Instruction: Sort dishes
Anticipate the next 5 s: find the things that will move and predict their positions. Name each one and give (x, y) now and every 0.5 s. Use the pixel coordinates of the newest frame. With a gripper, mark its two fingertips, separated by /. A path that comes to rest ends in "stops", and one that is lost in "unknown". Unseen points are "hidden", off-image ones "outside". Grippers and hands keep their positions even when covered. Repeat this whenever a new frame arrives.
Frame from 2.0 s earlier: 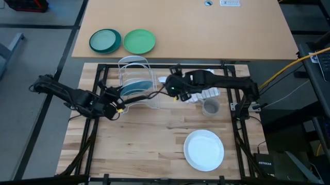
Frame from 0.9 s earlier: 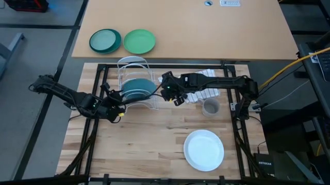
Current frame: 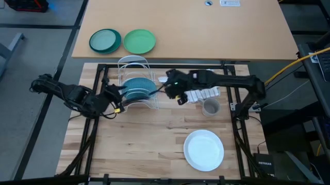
white plate: (204, 151) (204, 151) (204, 151) (204, 151) (203, 150) (200, 145) (196, 138) (191, 141) (189, 143) (186, 142) (184, 143)
white plate: (203, 150) (203, 150) (203, 150) (203, 150) (203, 149) (200, 144) (196, 137) (191, 140) (191, 139) (189, 139) (188, 139)
robot's left gripper: (128, 87)/(129, 91) (152, 116)/(152, 120) (169, 133)/(169, 136) (173, 137)/(173, 140) (172, 137)/(173, 140) (172, 137)/(173, 140) (172, 137)/(173, 140) (172, 137)/(172, 140) (169, 142)/(169, 145) (168, 145)/(166, 152) (166, 145)/(163, 151)
robot's right gripper: (169, 91)/(166, 85) (186, 117)/(183, 110) (205, 147)/(203, 139) (220, 162)/(219, 155) (220, 167)/(217, 161) (211, 159)/(210, 158) (201, 157)/(201, 156) (197, 161)/(197, 160) (193, 162)/(193, 161) (189, 160)/(189, 160) (187, 161)/(187, 160)

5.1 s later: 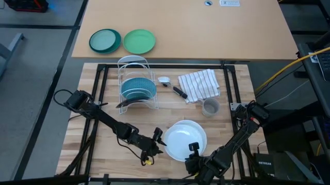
white plate: (184, 143) (183, 143) (183, 143) (183, 143) (183, 142) (183, 143) (183, 145) (182, 143) (177, 127) (172, 111) (162, 89)
robot's left gripper: (166, 146)/(163, 151) (165, 148)/(163, 155) (158, 148)/(161, 150) (161, 140)/(166, 139) (167, 142)/(171, 141) (168, 141)/(169, 141) (169, 141)/(169, 141) (169, 142)/(169, 142) (173, 138)/(173, 138) (162, 113)/(162, 113) (138, 67)/(138, 67)
robot's right gripper: (186, 161)/(186, 160) (186, 161)/(186, 160) (186, 161)/(186, 160) (186, 160)/(186, 160) (186, 160)/(186, 160) (186, 160)/(186, 159) (188, 164)/(187, 162) (192, 167)/(191, 165) (195, 162)/(194, 160) (199, 138)/(199, 136) (203, 118)/(203, 116)

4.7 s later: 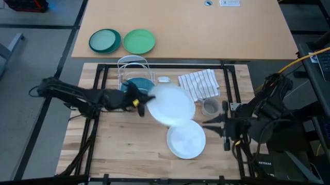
dark plate: (133, 102) (133, 102) (133, 102) (133, 101) (134, 101) (142, 99) (147, 98) stops
white plate: (171, 105) (156, 79) (142, 53) (136, 57) (134, 65) (134, 70) (134, 71) stops
robot's left gripper: (154, 96)/(155, 96) (129, 55)/(129, 55) (123, 42)/(123, 42) (124, 50)/(124, 50) (125, 57)/(125, 57) (128, 61)/(128, 61) (127, 59)/(128, 62) (126, 57)/(128, 61) (121, 55)/(125, 59) (141, 90)/(142, 95) (154, 121)/(156, 126)
robot's right gripper: (202, 127)/(202, 125) (204, 114)/(204, 112) (205, 111)/(206, 109) (206, 110)/(206, 108) (204, 112)/(204, 110) (203, 112)/(203, 110) (202, 111)/(203, 109) (202, 112)/(202, 110) (202, 112)/(202, 110) (198, 134)/(197, 132) (195, 154)/(193, 153)

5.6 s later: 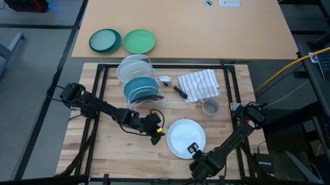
white plate: (186, 139) (186, 139) (186, 139) (186, 139) (180, 138) (179, 138) (178, 139) (180, 140) (182, 141) (183, 144) (183, 146)
robot's left gripper: (163, 131)/(164, 135) (163, 131)/(164, 135) (163, 131)/(164, 135) (163, 131)/(164, 135) (162, 131)/(164, 135) (154, 128)/(157, 131) (160, 133)/(163, 135) (164, 137)/(167, 138) (166, 138)/(166, 138) (169, 138)/(169, 138) (169, 137)/(169, 137)
robot's right gripper: (197, 160)/(196, 158) (197, 161)/(196, 159) (195, 158)/(194, 156) (193, 158)/(192, 156) (189, 156)/(189, 156) (188, 156)/(188, 155) (187, 156)/(187, 156) (186, 156)/(186, 156) (187, 158)/(187, 157) (192, 165)/(191, 164) (192, 165)/(191, 163)

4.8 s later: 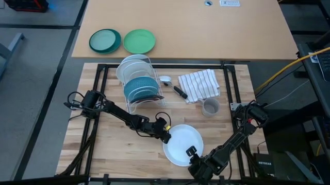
white plate: (183, 145) (184, 147) (186, 143) (183, 121) (168, 92) (153, 63) (144, 63) (139, 71) (138, 77) stops
robot's left gripper: (169, 138)/(169, 138) (172, 137)/(172, 137) (177, 131)/(177, 131) (171, 108)/(171, 108) (148, 74)/(148, 74) (135, 54)/(135, 54) (131, 56)/(131, 56) (127, 65)/(127, 65) (132, 71)/(132, 71) (132, 70)/(133, 72) (132, 71)/(133, 74)
robot's right gripper: (192, 166)/(191, 165) (193, 159)/(192, 157) (197, 151)/(195, 149) (196, 147)/(195, 145) (194, 143)/(193, 141) stops

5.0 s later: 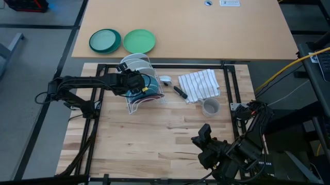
robot's left gripper: (132, 71)/(134, 74) (132, 67)/(134, 70) (131, 67)/(133, 71) (116, 80)/(118, 84) (133, 99)/(133, 103) (124, 91)/(124, 94) (124, 95)/(125, 98) stops
robot's right gripper: (193, 141)/(192, 139) (192, 141)/(192, 139) (194, 136)/(194, 134) (209, 108)/(209, 106) (218, 93)/(219, 91) (216, 97)/(217, 95) (215, 99)/(216, 97) (211, 105)/(211, 103) (207, 129)/(207, 127) (208, 131)/(207, 129) (203, 119)/(202, 117)

